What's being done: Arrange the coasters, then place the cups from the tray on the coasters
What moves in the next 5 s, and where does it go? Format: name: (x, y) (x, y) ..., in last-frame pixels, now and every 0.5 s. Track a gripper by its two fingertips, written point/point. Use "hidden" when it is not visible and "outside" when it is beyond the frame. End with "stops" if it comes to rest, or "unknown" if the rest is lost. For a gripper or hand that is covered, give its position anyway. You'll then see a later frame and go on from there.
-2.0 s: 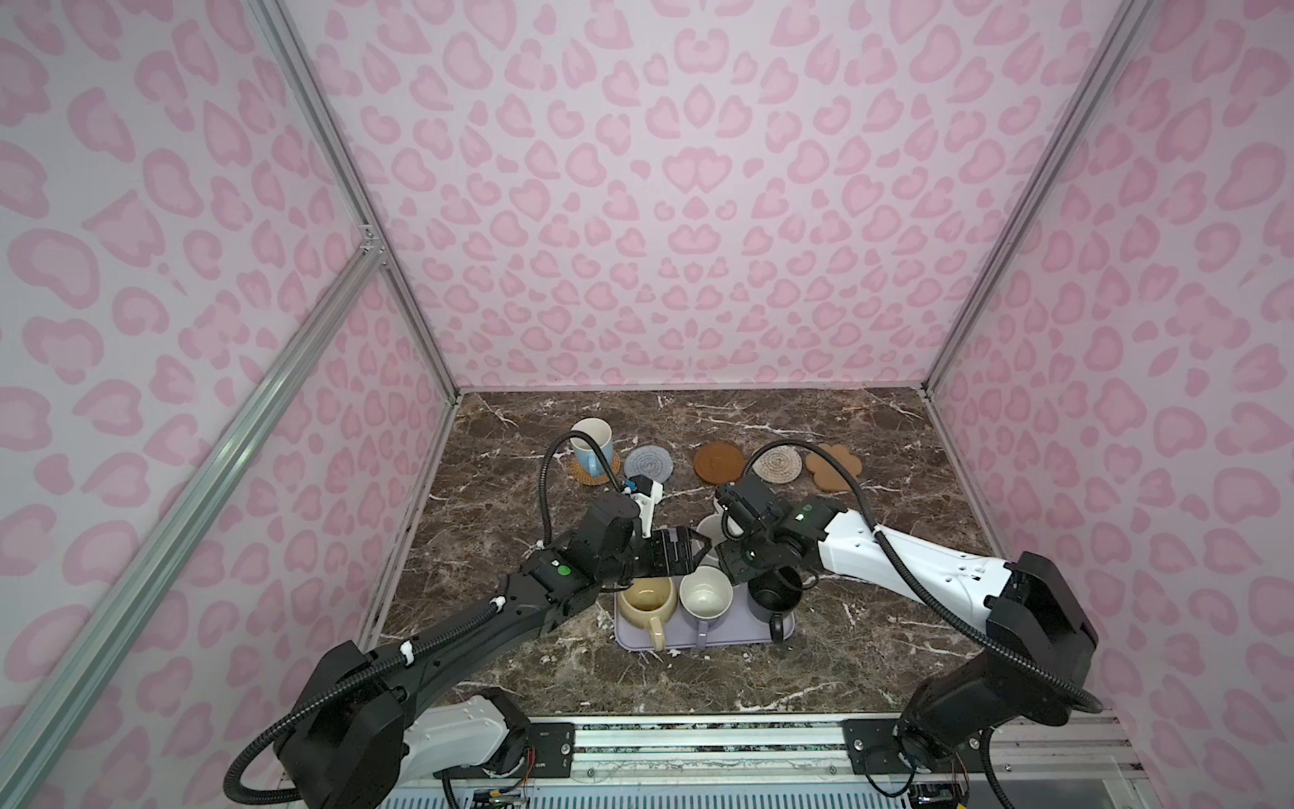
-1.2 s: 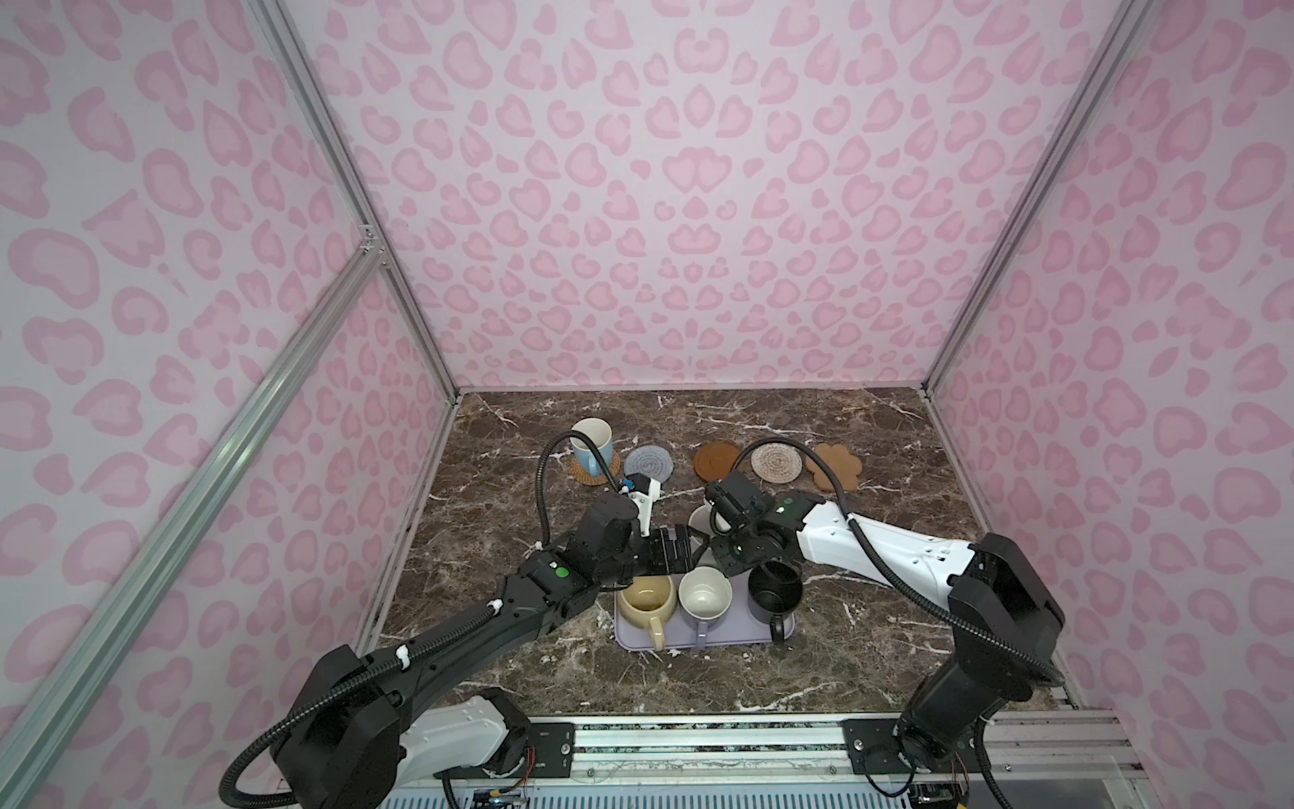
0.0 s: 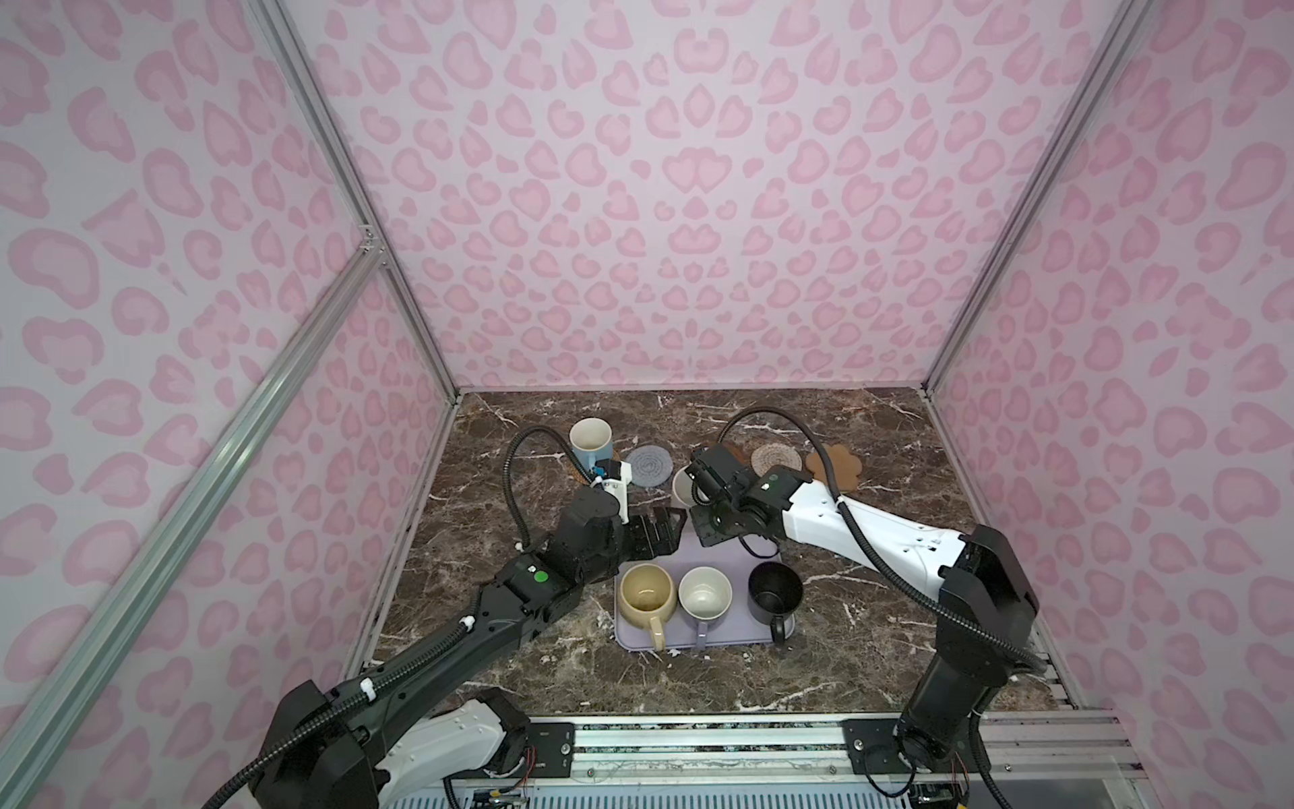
white speckled mug: (696, 496) (662, 456) (651, 449) stops
robot's left gripper: (643, 516)/(683, 512) (601, 494)/(640, 482) (588, 491)/(624, 475) (591, 494)/(628, 478) (592, 492)/(628, 476) (591, 490)/(628, 474) (591, 490)/(627, 474) (590, 490)/(627, 474) (590, 491)/(626, 476) (598, 519)/(640, 507) (620, 585)/(669, 582)
robot's right gripper: (704, 523)/(711, 521) (669, 481)/(677, 479) (656, 474)/(663, 472) (653, 473)/(660, 472) (652, 471)/(659, 470) (653, 465)/(659, 464) (648, 467)/(655, 466) (643, 467)/(659, 464) (639, 468)/(658, 465) (659, 475)/(708, 467) (700, 530)/(746, 512)

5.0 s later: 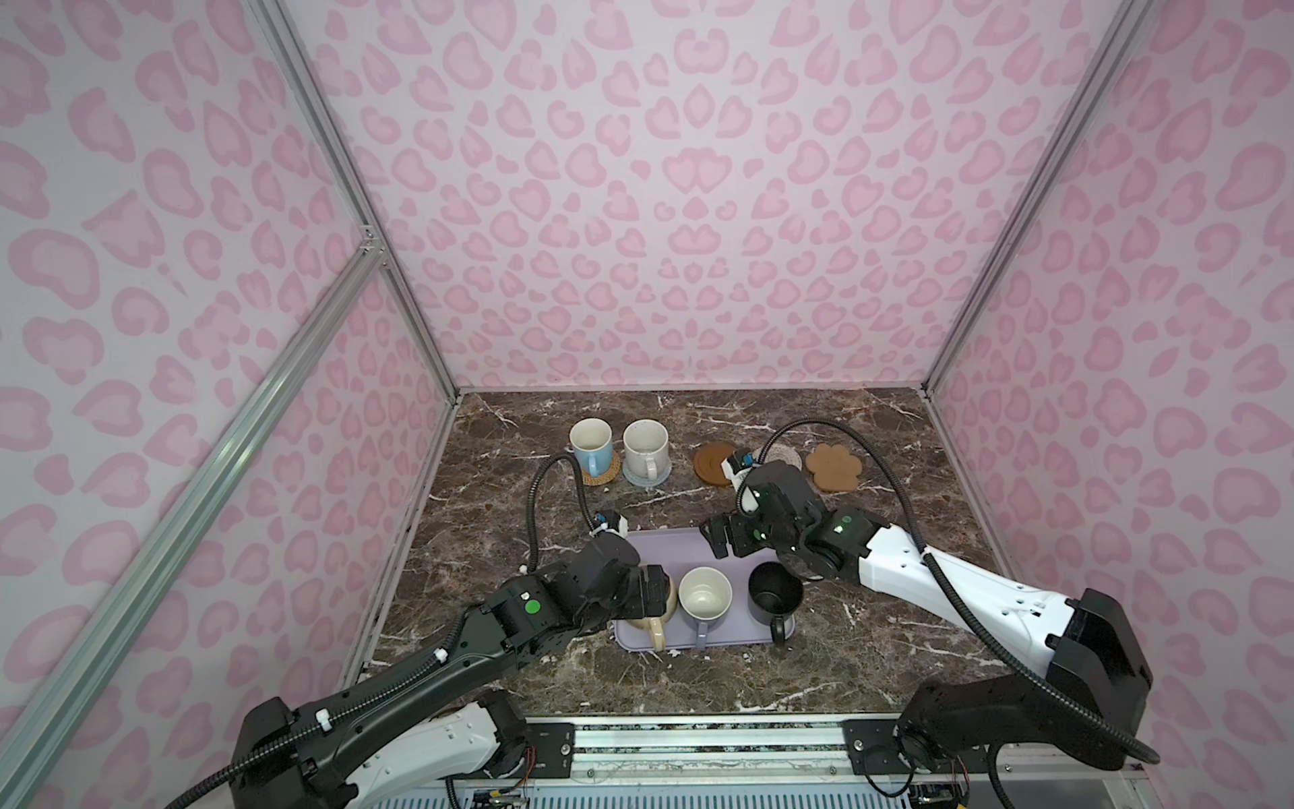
tan mug: (647, 601) (647, 599) (646, 596) (645, 595) (642, 589) (639, 574) (645, 536) (669, 488) (702, 457) hidden hidden
robot's left gripper: (620, 581)/(669, 578) (624, 623)/(676, 622) (631, 627)/(666, 627) (640, 628)/(657, 628) (641, 626)/(649, 626) (636, 613)/(643, 612) (641, 570)/(649, 570) (668, 517)/(676, 518) (699, 485)/(706, 485) (719, 469)/(726, 469) (721, 468)/(728, 468)
robot's right gripper: (700, 527)/(746, 510) (691, 546)/(731, 518) (698, 548)/(739, 520) (700, 548)/(740, 520) (702, 543)/(742, 517) (692, 552)/(725, 524) (706, 514)/(743, 494) (726, 486)/(765, 473) (754, 473)/(793, 467) (768, 472)/(806, 472) (766, 476)/(803, 477)

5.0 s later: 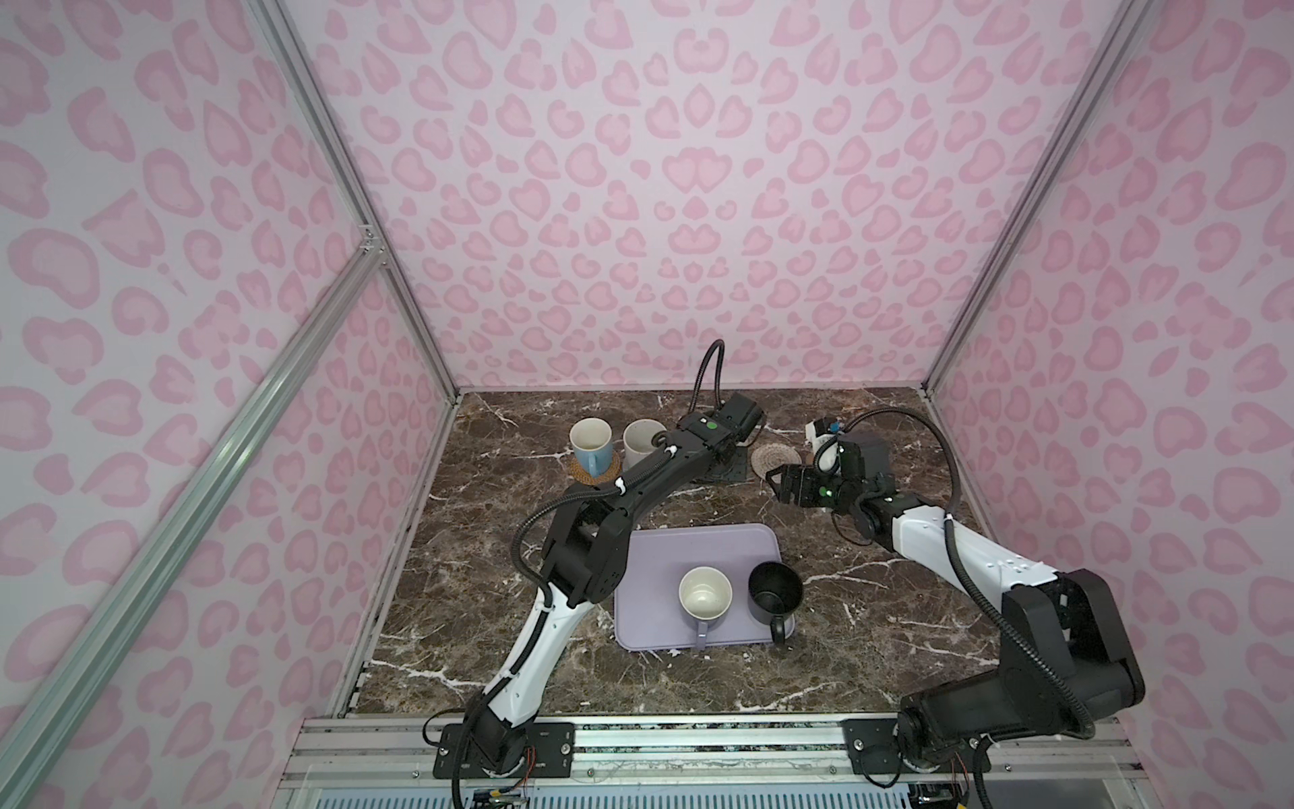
robot's left gripper: (721, 468)/(728, 469) (720, 473)/(727, 473) (719, 474)/(726, 474) (718, 474)/(732, 474) (718, 476)/(739, 475) (688, 471)/(738, 470) (653, 523)/(701, 522) (633, 566)/(678, 565) (631, 591)/(675, 593) stops
robot's right gripper: (767, 476)/(803, 477) (768, 473)/(803, 475) (766, 476)/(801, 477) (765, 477)/(799, 478) (767, 476)/(802, 479) (776, 482)/(818, 489) (734, 551)/(779, 538) (706, 606)/(749, 586) (693, 637)/(732, 617) (691, 640)/(726, 624) (702, 626)/(725, 617)

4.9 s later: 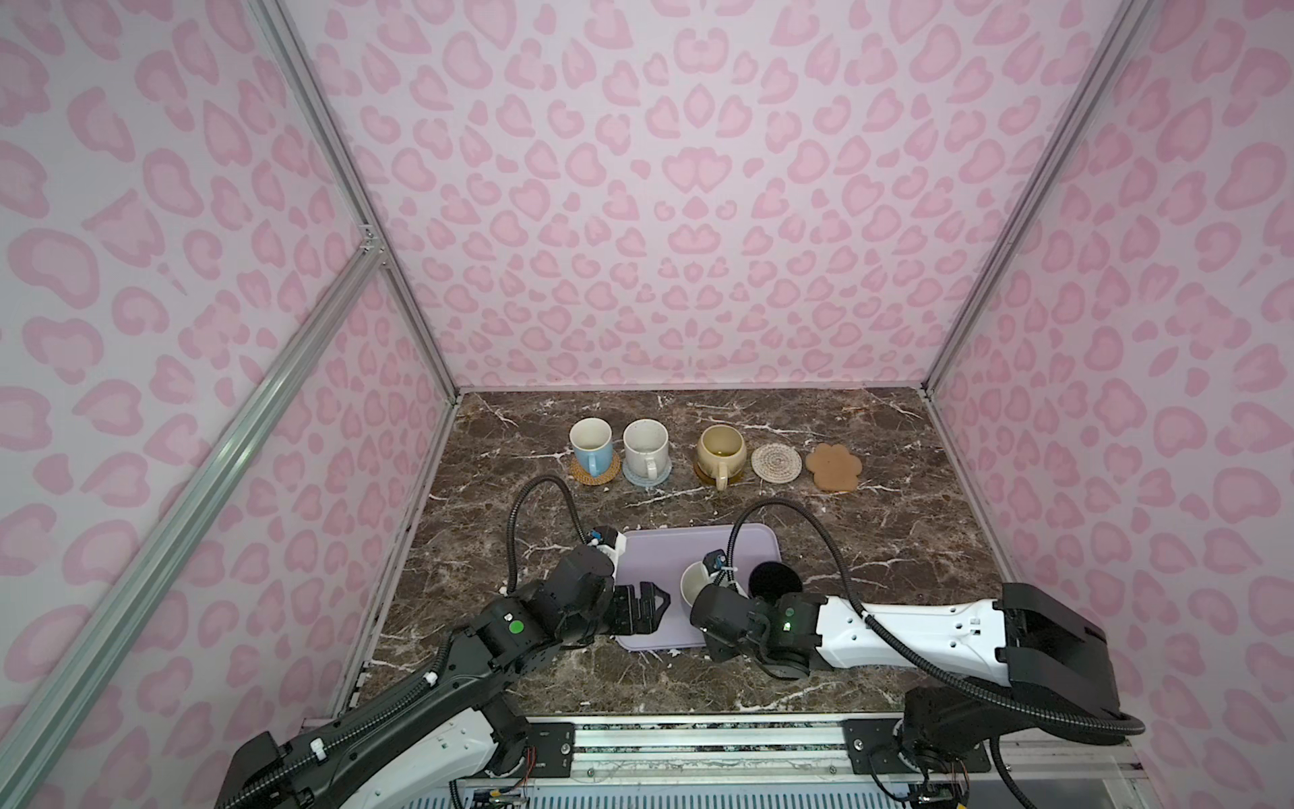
lavender mug with white interior: (704, 591) (699, 585) (697, 580) (696, 574) (709, 544) (749, 502) (792, 468) (791, 453) stops
robot's left gripper: (627, 597)/(669, 596) (627, 598)/(670, 597) (632, 602)/(673, 599) (635, 592)/(673, 586) (642, 556)/(680, 551) (670, 509)/(712, 504) (696, 466)/(741, 458) (704, 447)/(746, 436) stops
robot's right gripper: (703, 626)/(728, 616) (705, 621)/(721, 614) (707, 614)/(711, 613) (706, 610)/(712, 607) (715, 582)/(722, 579) (753, 534)/(760, 533) (795, 498)/(802, 499) (792, 475)/(799, 476) (783, 470)/(789, 470) (778, 462)/(784, 463) (780, 473)/(786, 473)

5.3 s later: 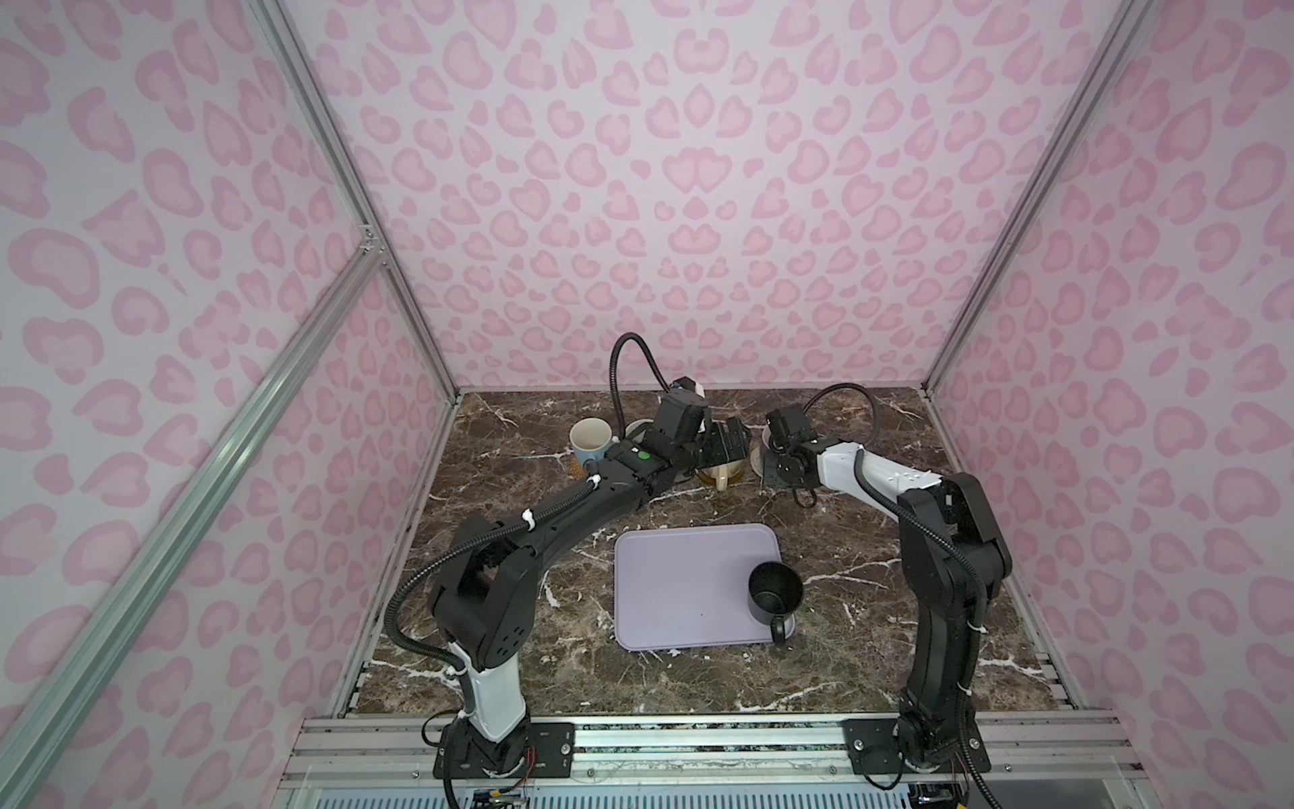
black mug: (774, 595) (774, 595) (774, 595) (774, 595) (774, 595) (774, 595) (773, 593) (770, 588) (768, 585) (774, 560) (809, 512)
robot's left gripper: (709, 444)/(750, 432) (712, 448)/(753, 437) (709, 479)/(750, 472) (682, 520)/(723, 513) (677, 548)/(719, 545) (671, 571)/(713, 568) (676, 579)/(717, 576) (683, 583)/(724, 581) (684, 579)/(726, 579) (693, 560)/(735, 561) (730, 512)/(776, 515)
robot's right gripper: (779, 474)/(785, 475) (766, 471)/(809, 474) (791, 478)/(846, 482) (815, 512)/(867, 519) (777, 583)/(831, 573) (761, 615)/(813, 599) (758, 624)/(800, 610) (769, 624)/(787, 618) (774, 620)/(780, 618) (781, 594)/(788, 592) (807, 546)/(814, 545)

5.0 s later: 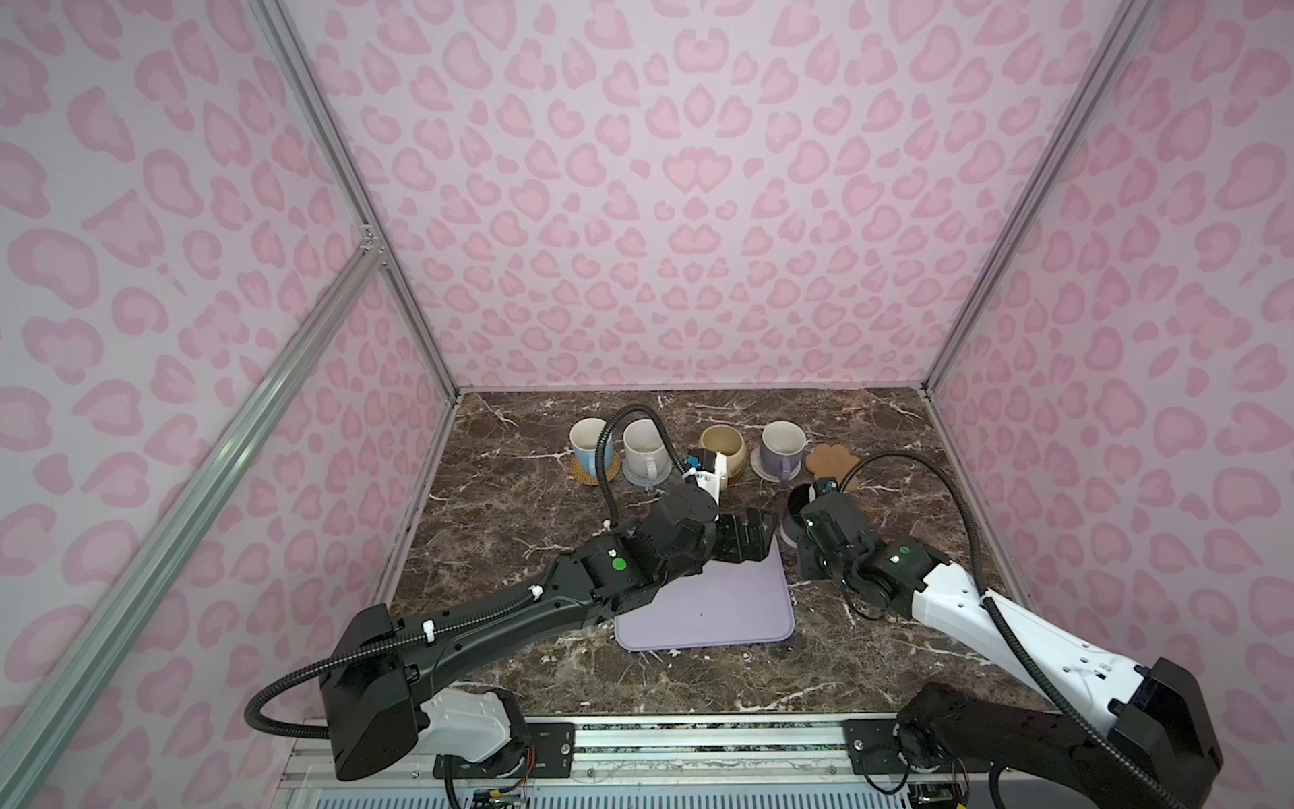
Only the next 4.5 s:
black mug: (809, 512) (833, 471) (849, 447) stops
robot's left gripper: (730, 512)/(776, 515) (742, 465)/(792, 467) (750, 451)/(798, 454) (761, 452)/(808, 455) (761, 455)/(808, 458) (758, 459)/(806, 462) (704, 451)/(752, 452) (542, 483)/(596, 478) (477, 510)/(527, 495) (492, 498)/(539, 490)
robot's right gripper: (807, 546)/(814, 545) (827, 502)/(834, 502) (845, 472)/(851, 472) (847, 472)/(853, 472) (842, 477)/(848, 477) (833, 475)/(857, 475) (845, 460)/(897, 466) (850, 507)/(900, 512) (853, 505)/(903, 508) (849, 490)/(900, 494)

